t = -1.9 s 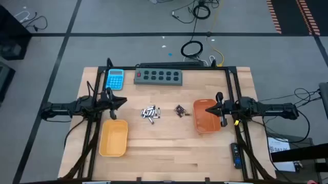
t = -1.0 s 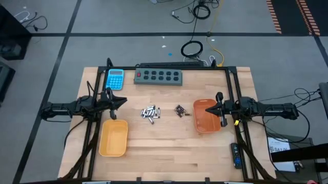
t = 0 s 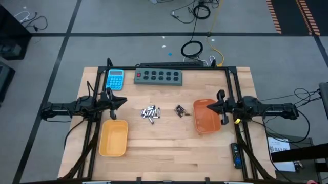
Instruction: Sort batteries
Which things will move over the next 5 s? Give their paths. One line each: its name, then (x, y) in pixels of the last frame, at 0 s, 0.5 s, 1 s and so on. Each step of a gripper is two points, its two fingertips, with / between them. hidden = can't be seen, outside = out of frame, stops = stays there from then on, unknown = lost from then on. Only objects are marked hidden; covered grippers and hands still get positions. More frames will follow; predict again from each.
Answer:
robot's left gripper: (127, 98)/(127, 100) (127, 98)/(127, 100) (127, 98)/(127, 99) (126, 95)/(126, 97) (127, 97)/(127, 98) (127, 98)/(128, 100) (125, 92)/(125, 93) stops
robot's right gripper: (208, 106)/(208, 106) (209, 101)/(209, 101) (209, 100)/(209, 100) (210, 98)/(210, 98) (211, 95)/(211, 95) (215, 87)/(215, 87) (218, 85)/(218, 85) (206, 88)/(206, 86) (178, 92)/(178, 92) (176, 102)/(176, 99) (174, 109)/(173, 105)

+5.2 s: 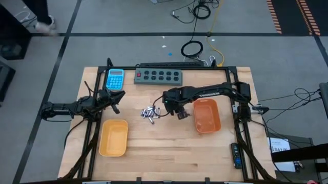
robot's right gripper: (175, 109)/(173, 105) (176, 112)/(174, 108) (176, 111)/(174, 107) (176, 109)/(175, 107) (176, 109)/(176, 108) (176, 104)/(175, 103) (183, 91)/(183, 90) (201, 109)/(201, 108) (201, 112)/(202, 109) (192, 107)/(193, 101) (184, 114)/(184, 109)

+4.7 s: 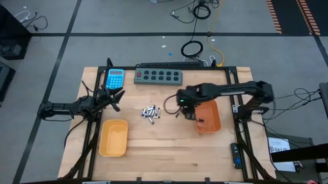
black and copper battery: (200, 120) (200, 117) (200, 113) (201, 113) (201, 112) (201, 111) hidden (202, 109) stops
robot's right gripper: (185, 110)/(185, 104) (185, 116)/(185, 111) (187, 118)/(187, 113) (187, 117)/(187, 113) (189, 113)/(189, 113) (197, 107)/(197, 106) (200, 110)/(202, 105) (176, 110)/(176, 103) (177, 119)/(175, 112) (177, 117)/(176, 116) (171, 113)/(171, 113)

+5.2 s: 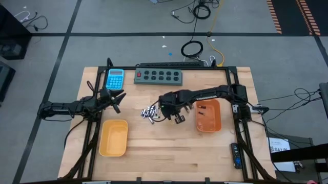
robot's right gripper: (171, 110)/(171, 110) (192, 109)/(192, 109) (202, 114)/(203, 113) (188, 105)/(189, 100) (185, 112)/(183, 105) (190, 113)/(185, 106) (191, 113)/(186, 106) (195, 112)/(190, 105) (193, 111)/(192, 103) (186, 110)/(190, 104) (185, 110)/(189, 106)

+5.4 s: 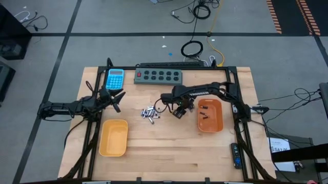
black and copper battery: (191, 109) (191, 109) (192, 109) hidden hidden hidden hidden (201, 126) stops
robot's right gripper: (186, 111)/(189, 106) (186, 112)/(189, 107) (188, 113)/(191, 108) (186, 116)/(187, 114) (185, 116)/(185, 115) (195, 105)/(195, 105) (205, 117)/(209, 113) (191, 102)/(195, 97) (195, 100)/(197, 96) (196, 104)/(199, 101) (193, 103)/(196, 100)

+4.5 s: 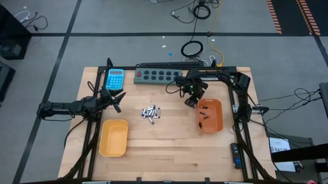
black and copper battery: (207, 118) (207, 118) (207, 118) (207, 118) (207, 118) (212, 121) (214, 122) (215, 122) hidden hidden hidden
black and copper battery: (193, 105) (193, 105) (191, 108) (189, 111) (188, 118) (187, 124) hidden hidden hidden hidden hidden
robot's right gripper: (196, 104)/(199, 101) (193, 103)/(196, 100) (191, 103)/(191, 103) (185, 95)/(185, 95) (201, 110)/(202, 109) (199, 112)/(202, 108) (183, 129)/(184, 125) (183, 131)/(184, 126) (184, 130)/(184, 126) (192, 145)/(191, 140) (198, 146)/(197, 142)

